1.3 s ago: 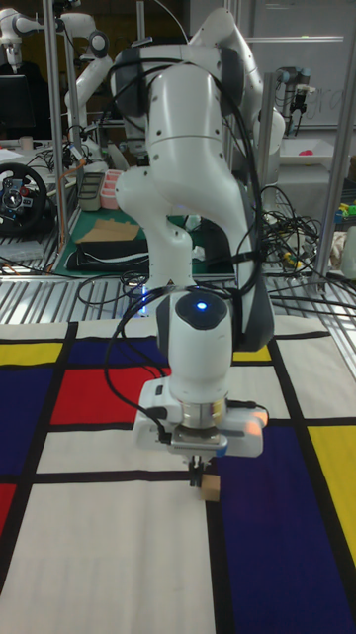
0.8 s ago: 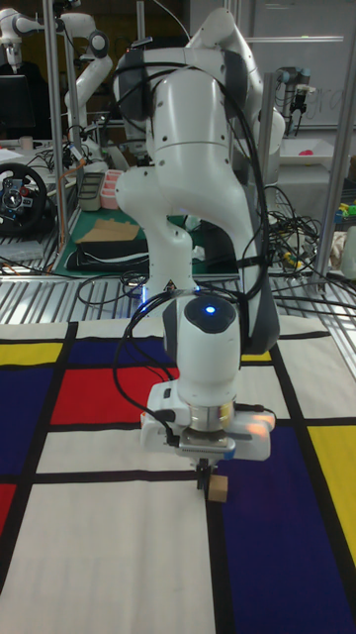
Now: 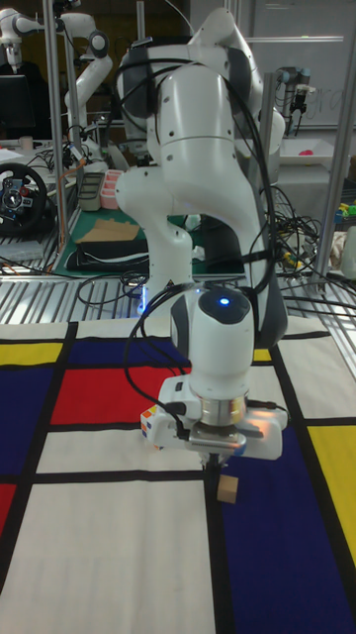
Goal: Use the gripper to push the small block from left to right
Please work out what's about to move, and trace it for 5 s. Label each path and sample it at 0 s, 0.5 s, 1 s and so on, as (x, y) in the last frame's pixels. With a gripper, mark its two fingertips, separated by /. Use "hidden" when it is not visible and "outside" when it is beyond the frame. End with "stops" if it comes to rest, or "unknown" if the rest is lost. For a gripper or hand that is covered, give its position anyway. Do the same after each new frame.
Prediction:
small wooden block: (228, 489) (230, 489) (233, 489) (237, 489) (241, 489) (245, 488) (252, 488) (257, 487) stops
robot gripper: (209, 490)/(215, 490) (212, 493)/(218, 493) (215, 496)/(221, 496) (219, 496)/(225, 496) (223, 495)/(229, 495) (228, 494)/(233, 494) (234, 493)/(240, 493) (239, 492)/(245, 492) (238, 489)/(244, 489) (234, 483)/(240, 483) (218, 462)/(224, 462)

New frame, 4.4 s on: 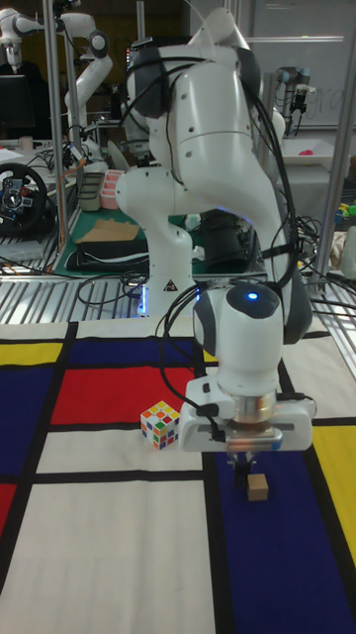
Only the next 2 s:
robot gripper: (238, 487)/(244, 487) (221, 466)/(227, 466) (205, 448)/(211, 448) (175, 420)/(181, 420) (144, 393)/(151, 393)

